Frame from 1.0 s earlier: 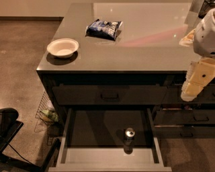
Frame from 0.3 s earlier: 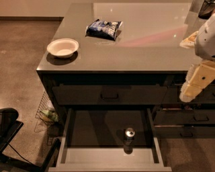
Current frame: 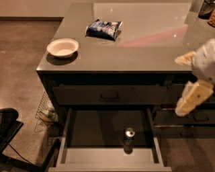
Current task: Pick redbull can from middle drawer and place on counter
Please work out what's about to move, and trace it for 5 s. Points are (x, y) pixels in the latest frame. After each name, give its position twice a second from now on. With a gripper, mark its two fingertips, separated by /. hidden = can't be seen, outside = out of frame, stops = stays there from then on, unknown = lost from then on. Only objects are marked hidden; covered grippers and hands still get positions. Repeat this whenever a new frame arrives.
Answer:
robot gripper: (176, 60)/(179, 115) (164, 85)/(161, 132) (158, 94)/(144, 134) (160, 96)/(145, 135) (158, 99)/(143, 137) (154, 107)/(144, 144) (149, 116)/(144, 152) (145, 119)/(139, 154) (141, 119)/(137, 154) (135, 118)/(131, 150) (127, 121)/(124, 145)

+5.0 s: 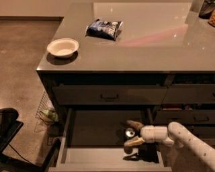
Red Bull can: (129, 136) (129, 136) (134, 139) (143, 126) (151, 100) (154, 74) (156, 56) (146, 49) (137, 42) (137, 42) (135, 41)
robot gripper: (127, 121)/(124, 145) (125, 126)/(123, 140) (128, 130)/(127, 140) (135, 117)/(135, 126) (142, 91)/(142, 99) (146, 63)/(144, 71) (149, 44)/(146, 51) (140, 37)/(137, 44) (131, 31)/(128, 37) (131, 30)/(127, 37) (129, 30)/(126, 37)

